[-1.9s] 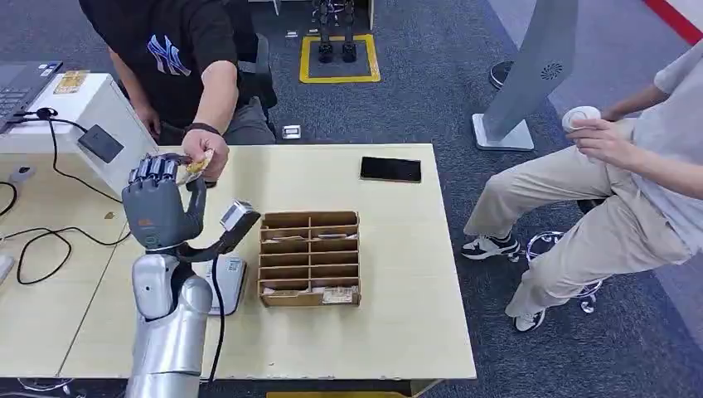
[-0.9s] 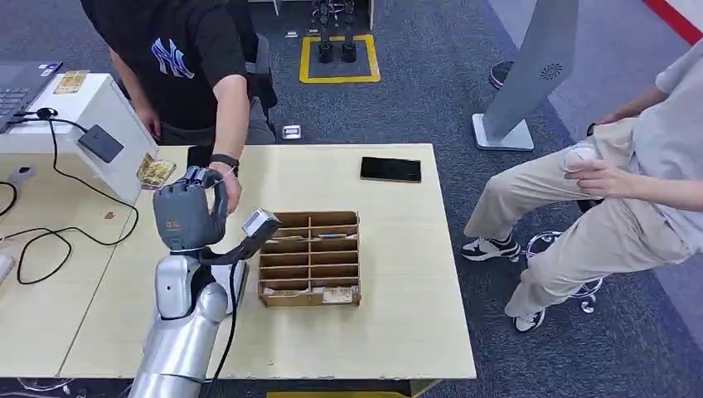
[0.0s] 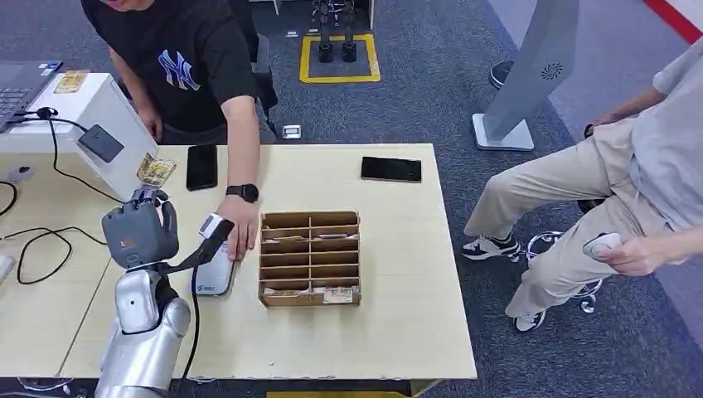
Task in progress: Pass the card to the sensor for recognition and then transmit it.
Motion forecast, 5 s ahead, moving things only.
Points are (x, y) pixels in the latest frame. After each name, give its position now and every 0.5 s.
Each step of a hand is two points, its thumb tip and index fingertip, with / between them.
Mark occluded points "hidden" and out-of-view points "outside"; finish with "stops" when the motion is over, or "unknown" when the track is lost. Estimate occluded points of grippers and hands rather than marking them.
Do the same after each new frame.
yellow printed card: hidden hidden hidden hidden hidden (199, 265) (200, 266) (203, 266) (216, 246) (235, 210) (238, 201)
white card reader: (216, 267) (192, 258) (187, 259) (191, 259) (193, 259) (195, 259) (196, 259) (197, 259) (195, 261) (208, 268) (232, 277)
five-fingered robot hand: (167, 202)/(160, 194) (148, 236)/(142, 228) (177, 255)/(171, 246) (194, 266)/(188, 256) (200, 270)/(194, 259) (205, 271)/(200, 261) (207, 273)/(203, 263) (209, 273)/(204, 263) (217, 252)/(209, 244) (229, 216)/(217, 211) (237, 208)/(215, 198)
middle human hand with wristwatch: (212, 228)/(232, 259) (191, 233)/(212, 248) (183, 235)/(198, 250) (190, 232)/(197, 246) (196, 233)/(201, 246) (197, 233)/(203, 246) (199, 234)/(204, 246) (199, 234)/(204, 246) (199, 232)/(206, 246) (213, 234)/(222, 251) (237, 234)/(250, 250)
human hand holding controller on the right: (609, 241)/(595, 256) (581, 234)/(570, 244) (570, 223)/(558, 231) (567, 226)/(555, 235) (571, 229)/(559, 239) (581, 220)/(568, 231) (591, 198)/(576, 212) (606, 157)/(587, 169) (611, 127)/(591, 136) (591, 130)/(572, 142) (570, 139)/(552, 154)

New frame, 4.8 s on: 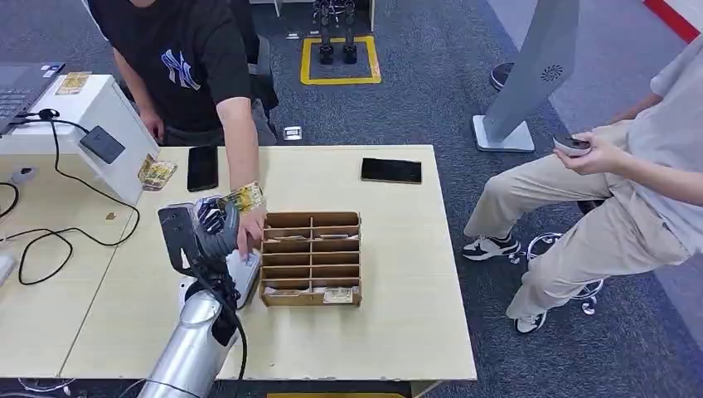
yellow printed card: (238, 201) hidden hidden hidden hidden hidden hidden (155, 171) stops
five-fingered robot hand: (231, 207)/(219, 201) (246, 210)/(210, 194) (258, 214)/(203, 190) (258, 214)/(203, 191) (256, 215)/(201, 192) (246, 220)/(191, 193) (262, 273)/(227, 208) (284, 322)/(267, 229) (291, 319)/(282, 241) (287, 311)/(290, 247) (286, 307)/(294, 267)
middle human hand with wristwatch: (232, 241)/(244, 261) (246, 224)/(260, 235) (255, 212)/(272, 215) (245, 200)/(263, 205) (225, 149)/(232, 158) (155, 171)/(164, 187) (139, 174)/(147, 192) (182, 184)/(191, 196) (249, 216)/(259, 216) (261, 230)/(275, 224) (261, 223)/(276, 222)
human hand holding controller on the right: (572, 136)/(555, 152) (567, 142)/(549, 158) (563, 146)/(545, 163) (572, 141)/(554, 158) (606, 129)/(593, 148) (672, 121)/(660, 147) (689, 117)/(678, 147) (668, 124)/(667, 144) (637, 143)/(633, 149) (625, 152)/(621, 160) (624, 147)/(617, 156)

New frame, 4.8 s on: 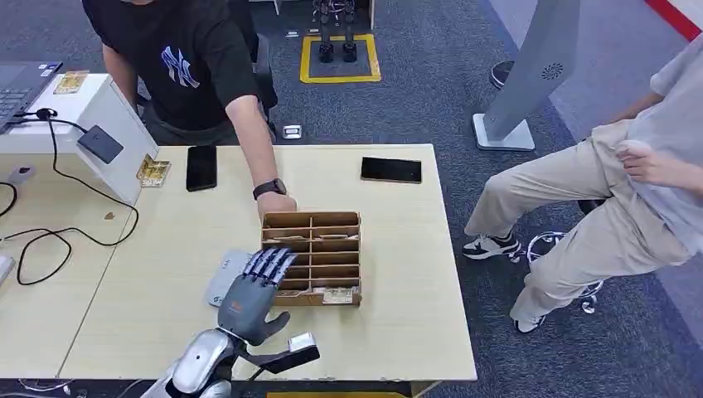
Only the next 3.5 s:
yellow printed card: (286, 292) (286, 291) (261, 262) (236, 232) (213, 195) (198, 140) (192, 124) (171, 148)
five-fingered robot hand: (288, 313)/(295, 255) (285, 297)/(292, 286) (252, 266)/(253, 256) (219, 236)/(214, 227) (189, 199)/(179, 192) (177, 145)/(164, 138) (190, 125)/(171, 117) (204, 139)/(159, 136)
middle human hand with wristwatch: (261, 223)/(276, 222) (261, 223)/(276, 222) (261, 222)/(274, 222) (261, 220)/(272, 223) (249, 199)/(260, 210) (205, 119)/(216, 152) (209, 118)/(205, 131) (177, 139)/(176, 151)
human hand holding controller on the right: (627, 150)/(621, 158) (618, 143)/(612, 153) (634, 118)/(626, 123) (651, 93)/(639, 94) (653, 70)/(636, 70) (608, 60)/(574, 69) (611, 63)/(574, 76) (681, 55)/(646, 63)

